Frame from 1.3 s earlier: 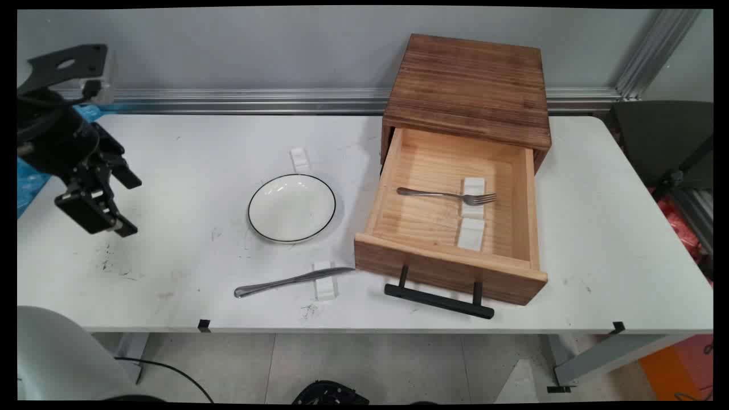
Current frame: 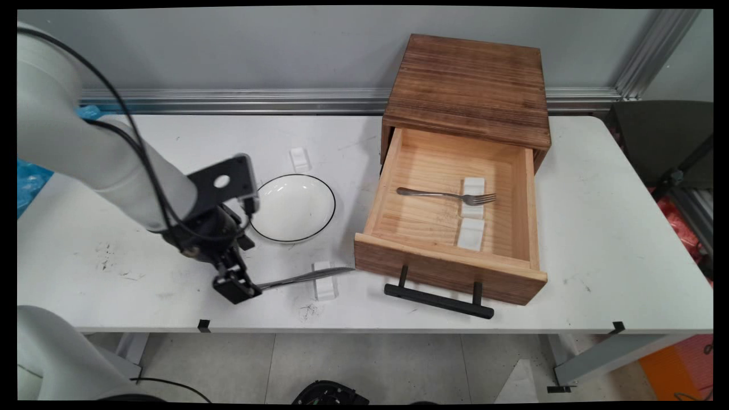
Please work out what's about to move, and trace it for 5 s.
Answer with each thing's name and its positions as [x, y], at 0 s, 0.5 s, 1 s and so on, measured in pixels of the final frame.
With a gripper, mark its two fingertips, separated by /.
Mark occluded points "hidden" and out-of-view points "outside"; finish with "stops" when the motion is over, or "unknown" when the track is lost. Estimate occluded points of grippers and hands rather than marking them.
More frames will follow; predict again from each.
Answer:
silver table knife: [293, 280] [293, 280] [293, 280] [293, 280] [294, 281] [292, 276] [275, 272] [246, 242] [279, 182] [352, 155] [408, 172]
black robot gripper: [255, 295]/[251, 245] [265, 300]/[259, 254] [274, 304]/[268, 263] [280, 301]/[274, 270] [280, 292]/[276, 279] [275, 285]/[272, 277] [256, 279]/[255, 272] [226, 248]/[226, 242] [255, 187]/[255, 181] [325, 159]/[325, 153] [383, 174]/[384, 168]

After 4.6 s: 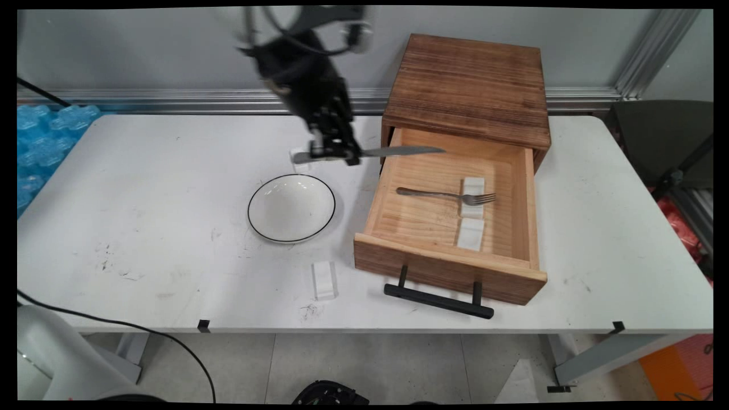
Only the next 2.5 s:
silver table knife: [368, 153] [418, 177] [448, 195] [459, 213] [457, 225] [456, 230]
black robot gripper: [341, 156]/[341, 150] [394, 178]/[395, 173] [427, 195]/[428, 189] [440, 213]/[442, 207] [440, 226]/[441, 219] [440, 236]/[442, 218]

